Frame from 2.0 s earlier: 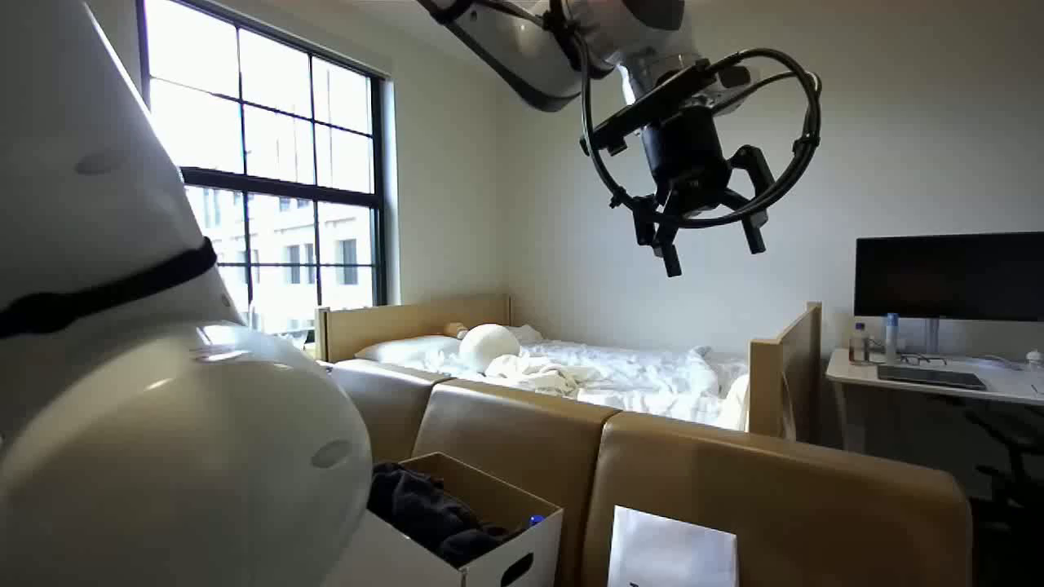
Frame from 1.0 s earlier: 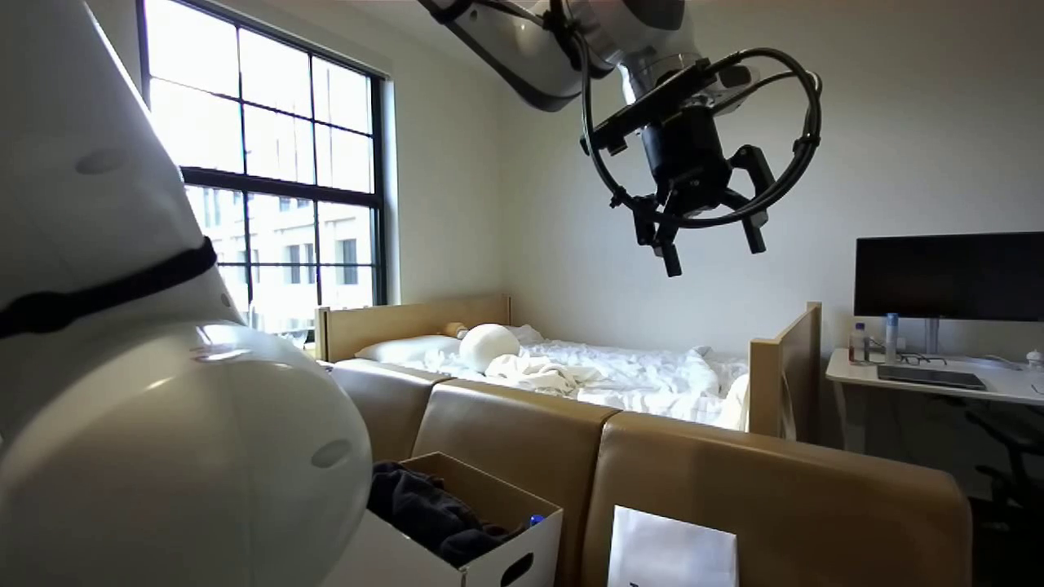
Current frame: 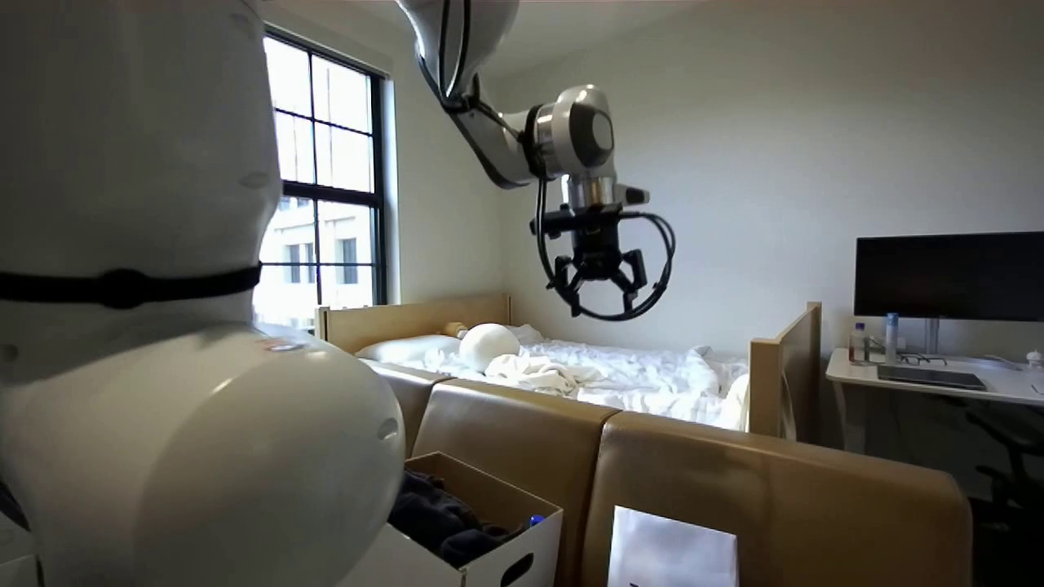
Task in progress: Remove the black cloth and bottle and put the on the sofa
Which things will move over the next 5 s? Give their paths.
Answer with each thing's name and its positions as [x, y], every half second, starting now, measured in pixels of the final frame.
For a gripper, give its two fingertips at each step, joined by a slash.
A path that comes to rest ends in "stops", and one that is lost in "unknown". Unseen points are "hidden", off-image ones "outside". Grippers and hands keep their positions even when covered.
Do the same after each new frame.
black hoodie: [437, 515] [437, 515] [437, 515] [437, 515] [437, 515] [437, 515] [437, 515] [439, 517] [444, 518] [449, 516] [457, 492]
gripper: [630, 316]/[582, 316] [544, 366]/[503, 363] [514, 382]/[478, 379] [463, 437]/[429, 429] [450, 461]/[417, 450] [400, 448]/[370, 437] [393, 496]/[368, 489] [432, 507]/[413, 505] [463, 498]/[457, 492] [470, 487]/[469, 486] [470, 434]/[469, 433]

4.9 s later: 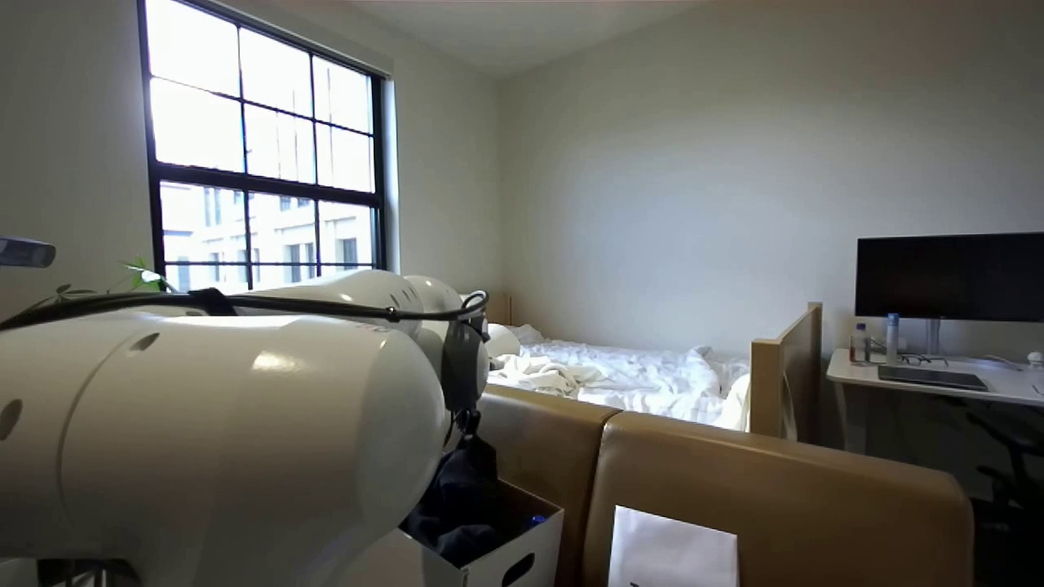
black hoodie: [454, 502] [469, 463] [498, 421] [527, 389] [556, 358] [575, 331] [594, 303] [616, 363] [630, 400] hidden hidden
gripper: [468, 453]/[467, 452] [477, 370]/[476, 371] [521, 294]/[520, 295] [560, 240]/[559, 242] [578, 167]/[579, 170] [580, 168]/[580, 171] [600, 78]/[602, 82] [605, 13]/[607, 17] [615, 20]/[635, 46] [599, 86]/[626, 126] [522, 232]/[535, 257]

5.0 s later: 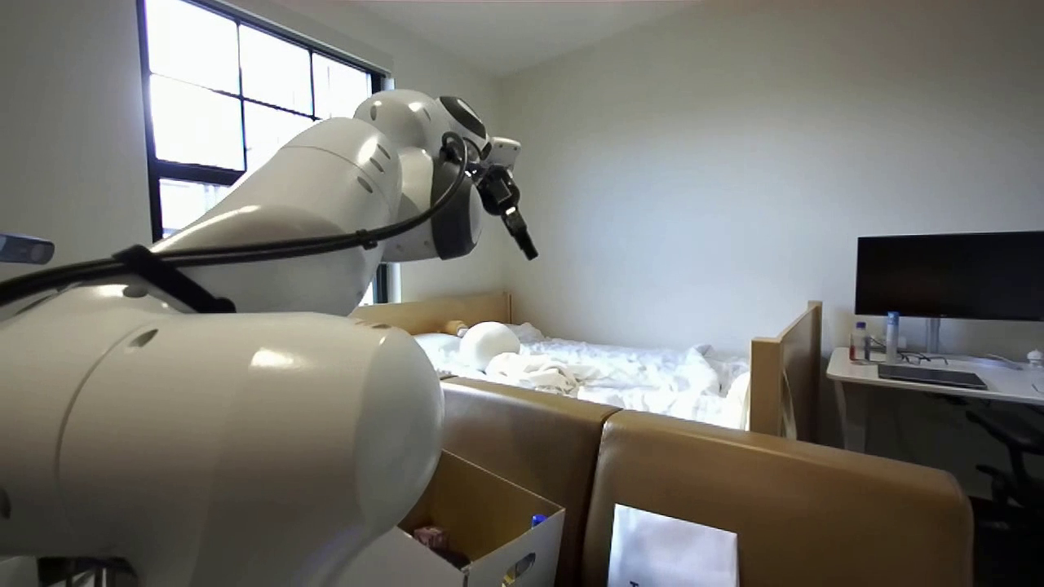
gripper: [522, 232]/[535, 257] [468, 318]/[483, 331] [458, 395]/[481, 400] [456, 408]/[479, 411] [421, 503]/[444, 503] [409, 539]/[442, 539] [424, 535]/[462, 536] [475, 523]/[515, 526] [473, 528]/[514, 535] [456, 544]/[500, 548] [486, 536]/[529, 530]

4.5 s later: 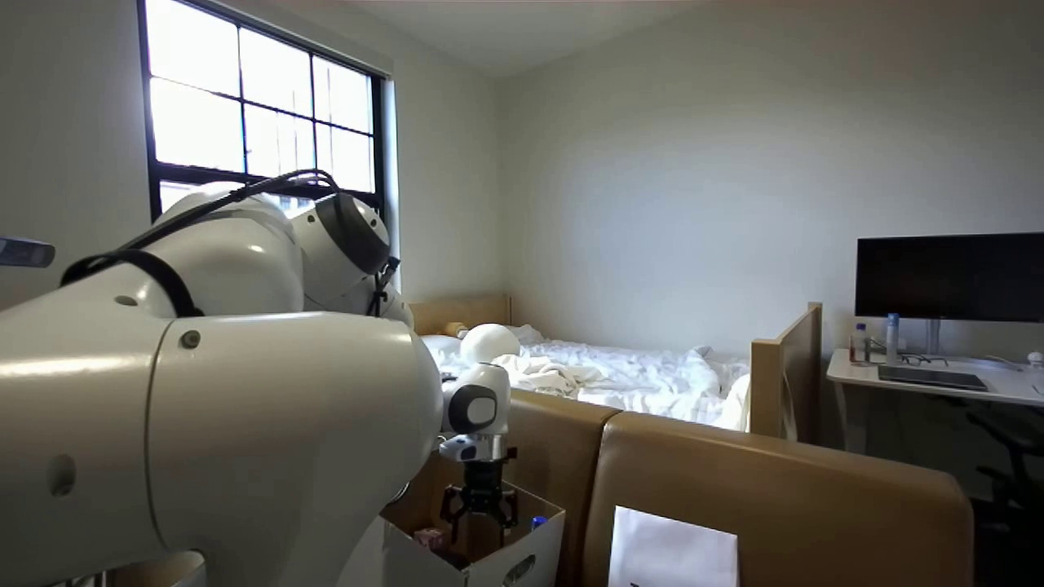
gripper: [457, 544]/[500, 549] [482, 538]/[525, 533] [502, 516]/[542, 510] [512, 525]/[554, 527] [502, 532]/[543, 537] [517, 541]/[557, 546] [525, 525]/[564, 530] [531, 525]/[568, 534] [536, 525]/[555, 530] [546, 526]/[548, 527] [520, 533]/[534, 538]

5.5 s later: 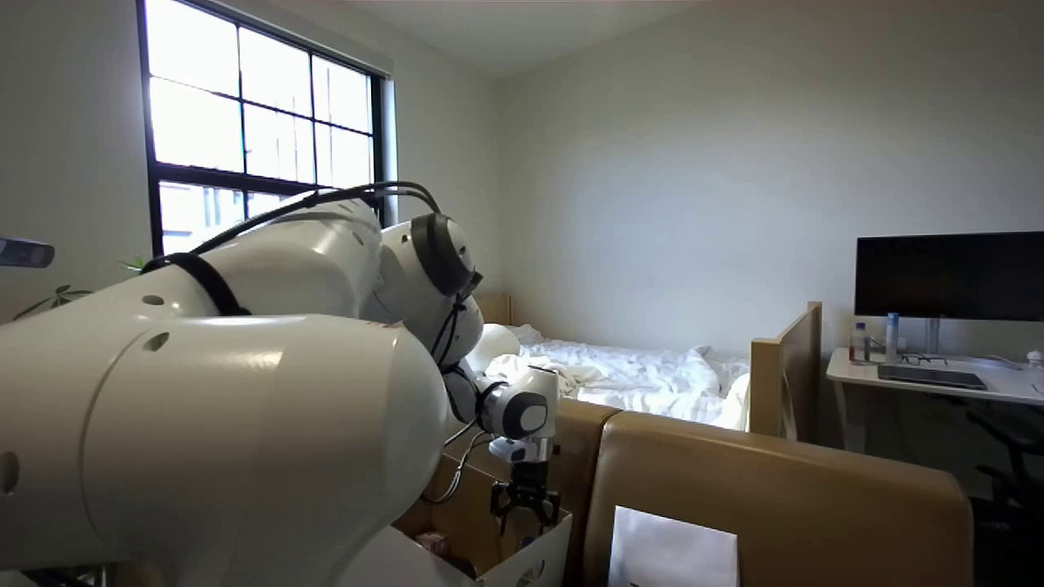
clear water bottle with blue cap: [528, 582] [528, 584] [528, 584] [528, 584] [528, 584] [528, 581] [541, 536] [545, 497] [546, 462] [576, 440] [624, 420]
gripper: [504, 537]/[538, 544] [507, 535]/[548, 537] [501, 545]/[544, 553] [505, 549]/[542, 556] [525, 552]/[541, 555] [519, 551]/[535, 553] [532, 496]/[547, 495] [549, 458]/[565, 458] [541, 421]/[557, 421] [561, 387]/[578, 384] [610, 375]/[628, 373]

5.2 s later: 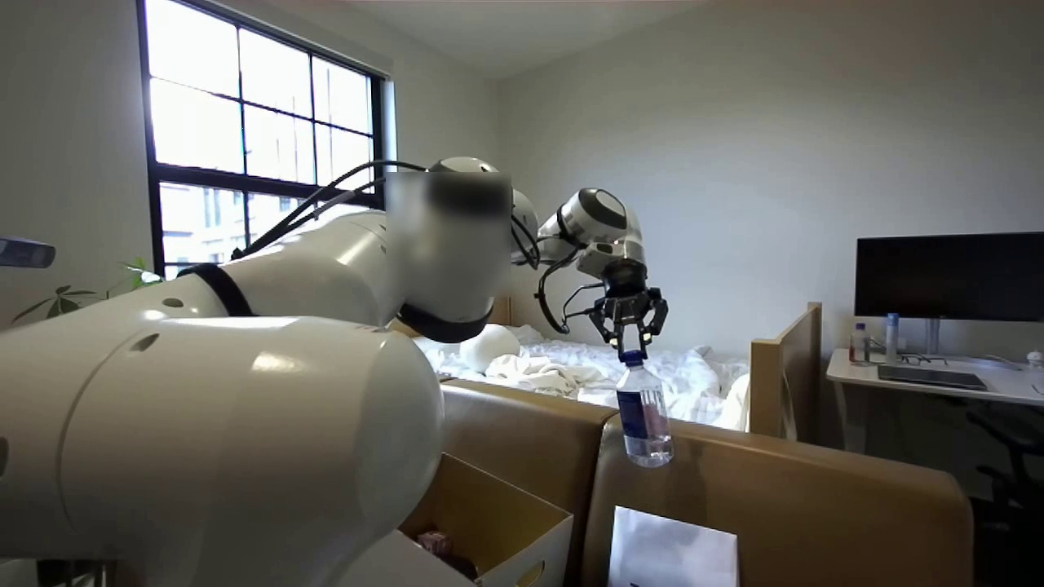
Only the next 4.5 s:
clear water bottle with blue cap: [643, 413] [690, 397] [724, 461] [749, 524] [795, 561] [864, 579] [925, 585] hidden hidden hidden
gripper: [625, 360]/[644, 357] [665, 340]/[686, 335] [690, 385]/[712, 384] [725, 471]/[753, 476] [724, 468]/[752, 472] [825, 492]/[860, 496] [909, 528]/[950, 547] outside outside outside

